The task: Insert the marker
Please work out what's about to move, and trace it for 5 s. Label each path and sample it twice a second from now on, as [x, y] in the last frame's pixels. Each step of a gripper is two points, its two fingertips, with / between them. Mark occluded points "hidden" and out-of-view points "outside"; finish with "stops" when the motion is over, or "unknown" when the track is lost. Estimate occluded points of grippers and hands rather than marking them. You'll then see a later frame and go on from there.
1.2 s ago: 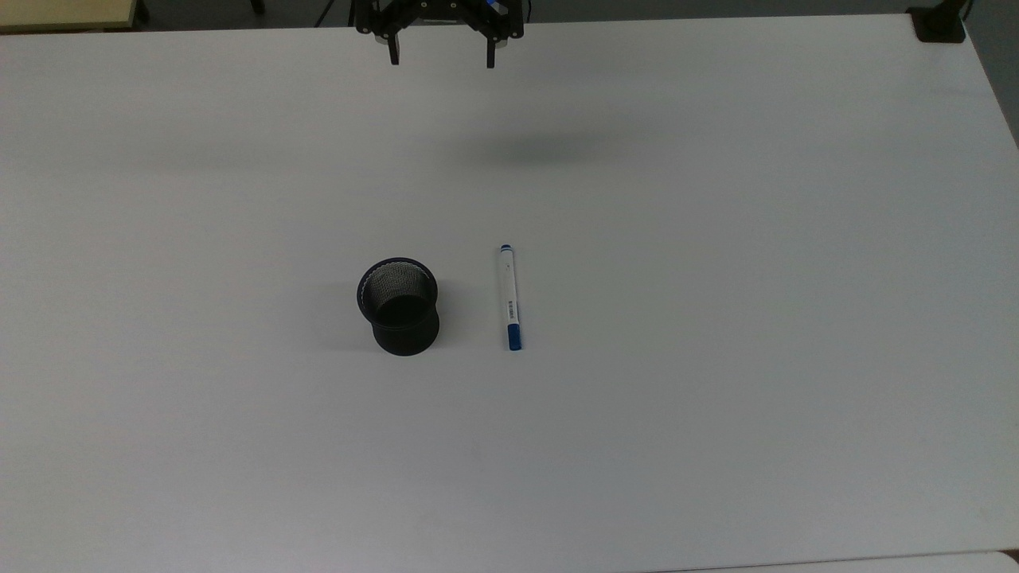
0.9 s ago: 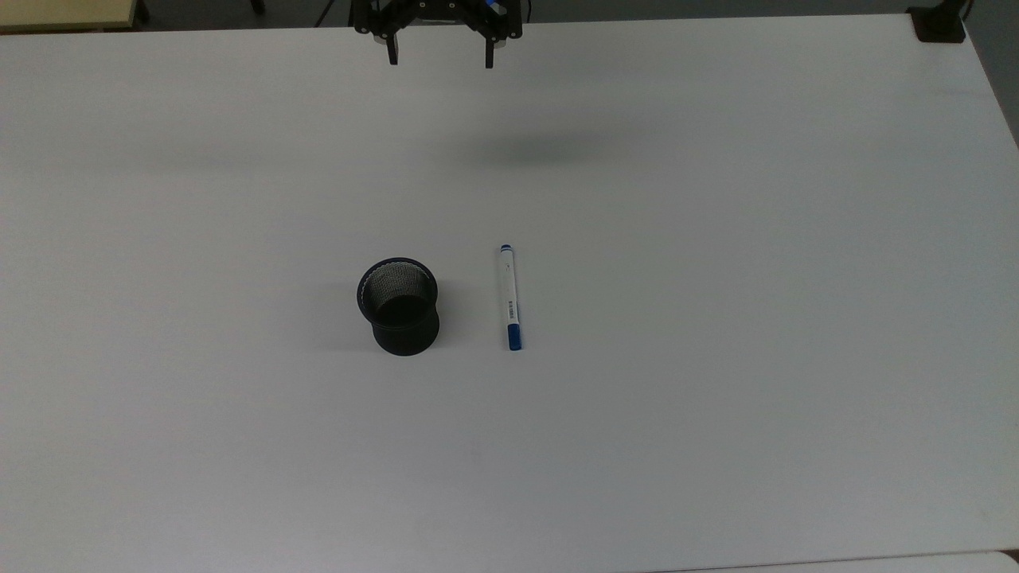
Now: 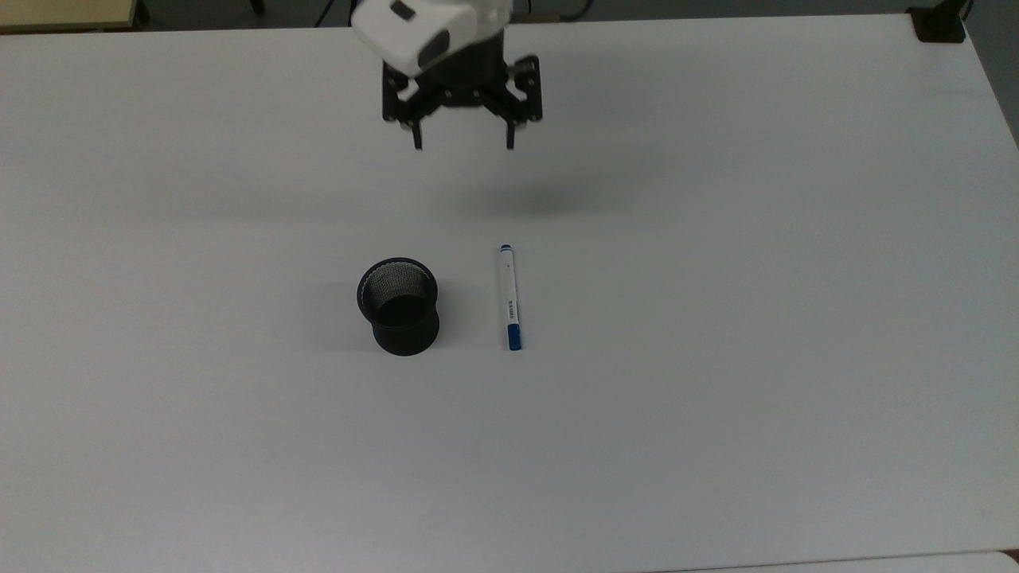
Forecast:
white marker with blue cap: [511, 298] [511, 298] [511, 298] [511, 298] [511, 298] [513, 298] [525, 301] [486, 282] [413, 276] [373, 287] [371, 297]
gripper: [423, 142]/[506, 143] [466, 241]/[540, 237] [482, 291]/[545, 293] [504, 324]/[548, 329] [508, 328]/[537, 333] [505, 331]/[533, 334] [513, 333]/[525, 335] [486, 318]/[500, 321] [394, 299]/[409, 304] [342, 317]/[356, 321] [354, 324]/[368, 327]

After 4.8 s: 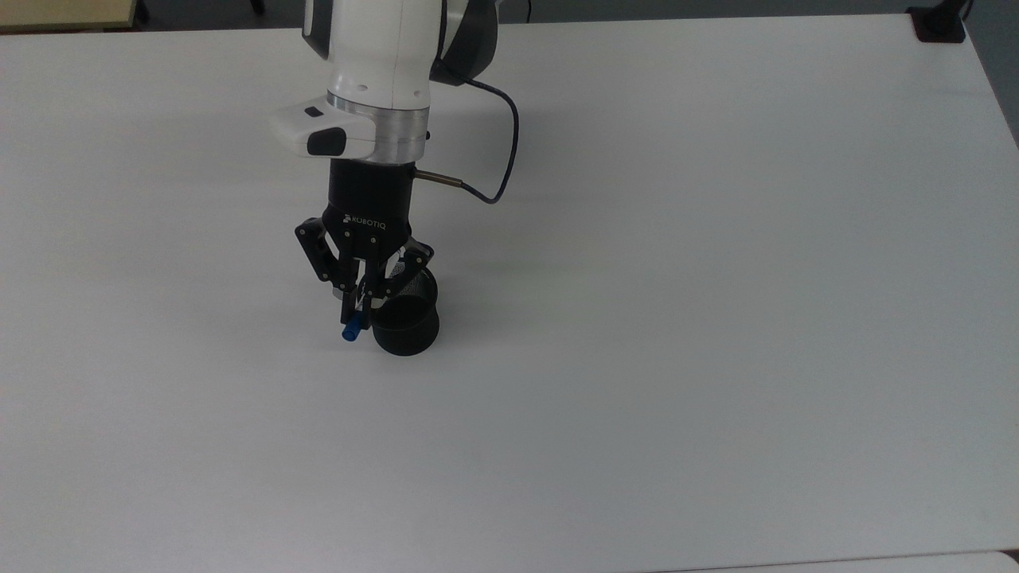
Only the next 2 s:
white marker with blue cap: [366, 291] [376, 302] [389, 308] stops
gripper: [349, 320]/[363, 324] [360, 331]/[374, 334] [348, 327]/[397, 339] [374, 288]/[455, 310] [427, 186]/[509, 208]

